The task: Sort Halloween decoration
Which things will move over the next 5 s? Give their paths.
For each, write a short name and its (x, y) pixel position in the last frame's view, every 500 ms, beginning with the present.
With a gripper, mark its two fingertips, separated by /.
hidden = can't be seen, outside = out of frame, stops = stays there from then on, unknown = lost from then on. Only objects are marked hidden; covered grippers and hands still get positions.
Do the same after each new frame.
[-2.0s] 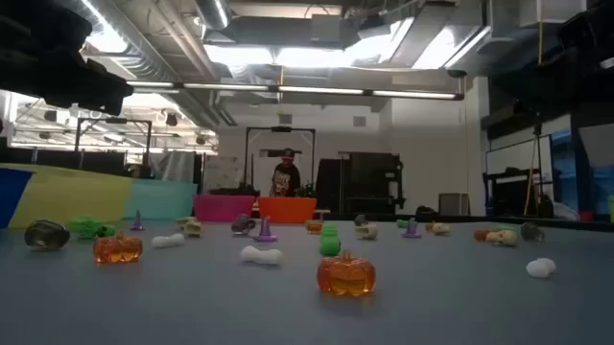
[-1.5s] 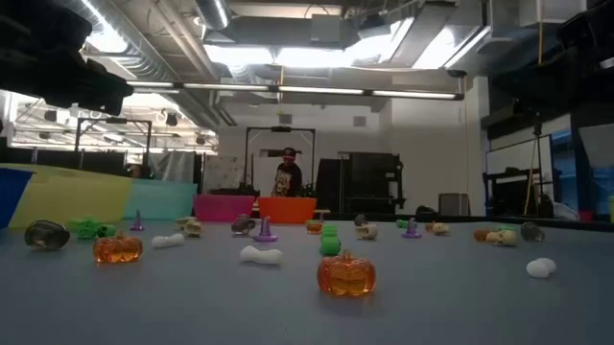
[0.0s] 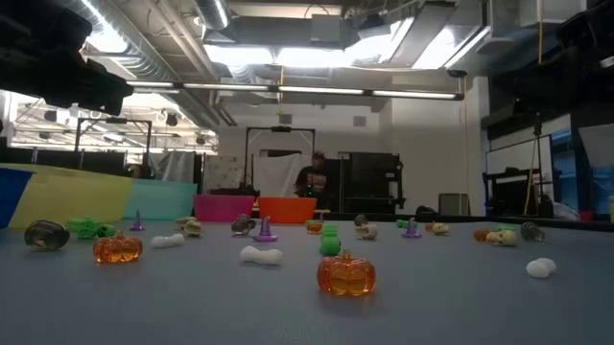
robot's right gripper: (493, 82)/(492, 82) (491, 61)/(484, 72) (493, 36)/(480, 60) (480, 84)/(471, 93) (482, 163)/(467, 155) (519, 215)/(492, 206) (526, 234)/(493, 225) (522, 238)/(499, 233) (516, 236)/(504, 234) stops

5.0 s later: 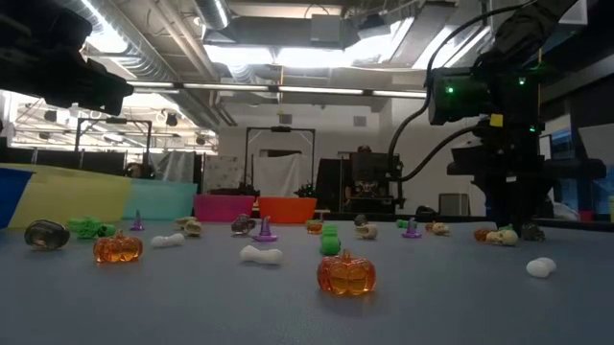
green monster head toy: (507, 230) (481, 215) (455, 200) (399, 165) (329, 132) (301, 150) (295, 162) hidden hidden hidden hidden
robot's left gripper: (131, 89)/(131, 89) (131, 89)/(131, 89) (131, 89)/(131, 89) (132, 86)/(132, 86) (143, 62)/(143, 62) (152, 49)/(152, 49) (152, 48)/(152, 48) (151, 27)/(151, 27) outside outside (253, 66)/(256, 58)
robot's right gripper: (516, 236)/(505, 234) (518, 237)/(507, 235) (489, 221)/(485, 220) (396, 168)/(393, 167) (330, 120)/(330, 119) (300, 161)/(300, 159) (299, 168)/(299, 166) (298, 171)/(301, 163) (345, 123)/(346, 117) (415, 88)/(414, 87) (449, 117)/(444, 118)

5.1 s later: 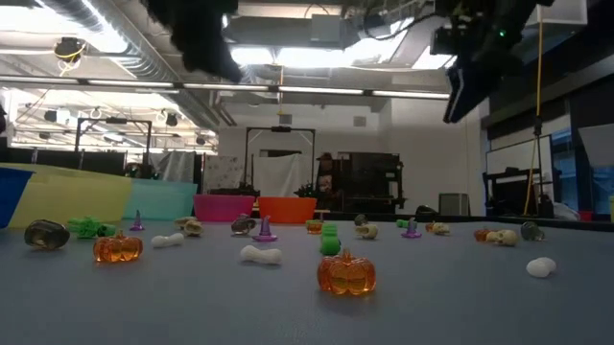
purple witch hat: (137, 222) (137, 222) (137, 222) (137, 222) (137, 222) (137, 222) (137, 222) (134, 222) (135, 222) (155, 211) (202, 191)
robot's left gripper: (240, 85)/(241, 78) (181, 152)/(176, 149) (161, 188)/(143, 187) (145, 213)/(124, 213) (143, 221)/(122, 222) (146, 223)/(128, 224) (141, 223)/(134, 223) (137, 223)/(137, 223) (137, 223)/(137, 223) (152, 214)/(152, 214) (210, 188)/(210, 188)
robot's right gripper: (452, 125)/(447, 125) (457, 142)/(451, 141) stops

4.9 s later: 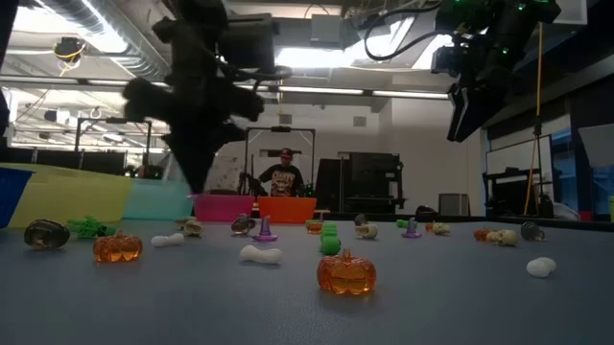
purple witch hat: (196, 192) (229, 188) (242, 186) (239, 186) hidden hidden hidden hidden hidden hidden hidden
robot's left gripper: (200, 192)/(200, 192) (234, 186)/(234, 186) (248, 182)/(248, 182) (241, 182)/(241, 182) (239, 181)/(239, 182) (239, 179)/(240, 183) (243, 177)/(245, 181) stops
robot's right gripper: (456, 142)/(450, 141) (456, 142)/(450, 141) (456, 142)/(450, 141) (456, 142)/(450, 141) (456, 142)/(450, 141) (435, 132)/(433, 133) (397, 157)/(400, 156) (400, 207)/(405, 206) (402, 224)/(408, 222) (401, 217)/(407, 215) (400, 216)/(405, 216)

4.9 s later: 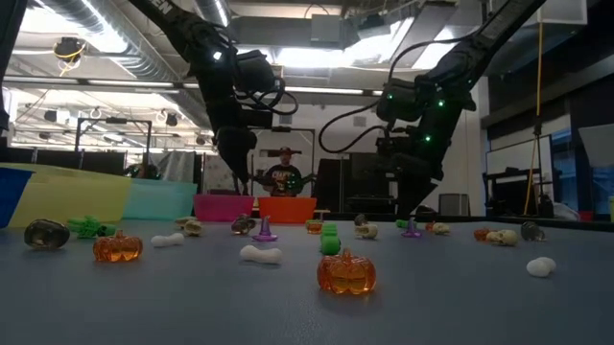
green monster head toy: (404, 224) (404, 224) (402, 223) (396, 216) (366, 193) (327, 156) (307, 146) (297, 154) hidden hidden hidden
robot's left gripper: (244, 177)/(246, 181) (244, 177)/(246, 181) (244, 177)/(246, 181) (244, 177)/(246, 181) (248, 174)/(250, 178) (255, 166)/(258, 168) (256, 165)/(260, 166) (257, 163)/(261, 164) (257, 163)/(261, 163) (253, 166)/(264, 164) (243, 176)/(254, 174)
robot's right gripper: (400, 216)/(405, 215) (399, 229)/(404, 227) (399, 228)/(402, 227) (399, 227)/(400, 227) (358, 193)/(360, 192) (320, 156)/(322, 156) (298, 133)/(299, 134) (294, 157)/(295, 157) (292, 156)/(296, 155) (299, 137)/(305, 137) (344, 86)/(347, 88)

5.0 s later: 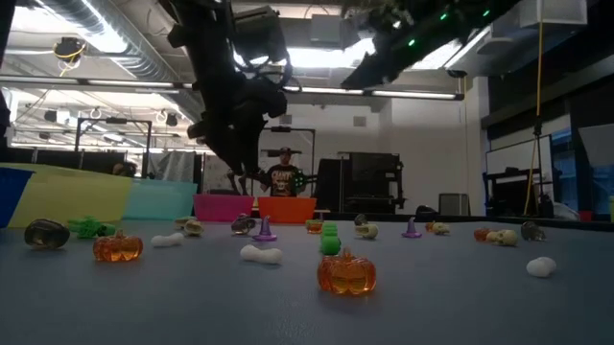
translucent gray skull: (242, 221) (242, 221) (242, 221) (242, 221) (244, 221) (245, 219) (244, 203) (222, 170) (178, 160) (168, 157) (161, 201)
robot's left gripper: (243, 176)/(254, 174) (245, 196)/(257, 195) (240, 214)/(251, 215) (240, 222)/(252, 224) (240, 224)/(247, 225) (241, 224)/(246, 225) (246, 205)/(252, 206) (223, 164)/(229, 164) (169, 159)/(174, 160) stops
robot's right gripper: (344, 86)/(347, 88) (386, 62)/(387, 66) (388, 66)/(389, 70) (388, 66)/(388, 70) (388, 66)/(389, 70) (388, 66)/(389, 70) (388, 66)/(389, 70) (388, 62)/(387, 67) (380, 75)/(378, 81) (375, 94)/(373, 99) (375, 94)/(373, 99)

